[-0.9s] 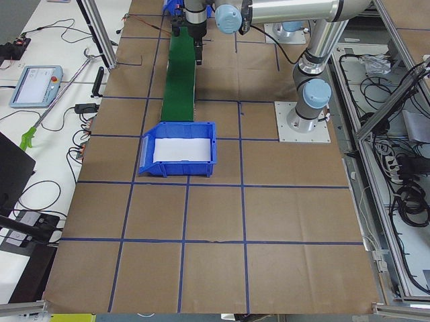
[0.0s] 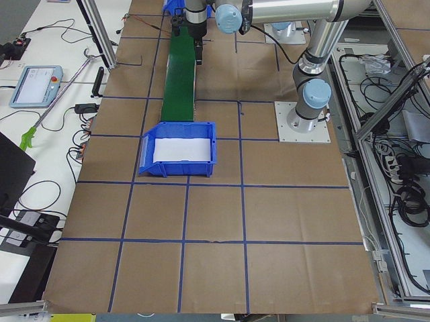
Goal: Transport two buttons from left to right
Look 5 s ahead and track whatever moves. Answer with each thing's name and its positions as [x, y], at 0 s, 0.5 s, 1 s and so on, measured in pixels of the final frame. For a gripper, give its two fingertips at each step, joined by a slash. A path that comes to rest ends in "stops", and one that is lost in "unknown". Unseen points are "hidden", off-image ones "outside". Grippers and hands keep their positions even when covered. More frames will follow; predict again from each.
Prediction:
robot's right gripper: outside outside [184, 1]/outside [183, 2]/outside outside outside outside outside outside outside outside

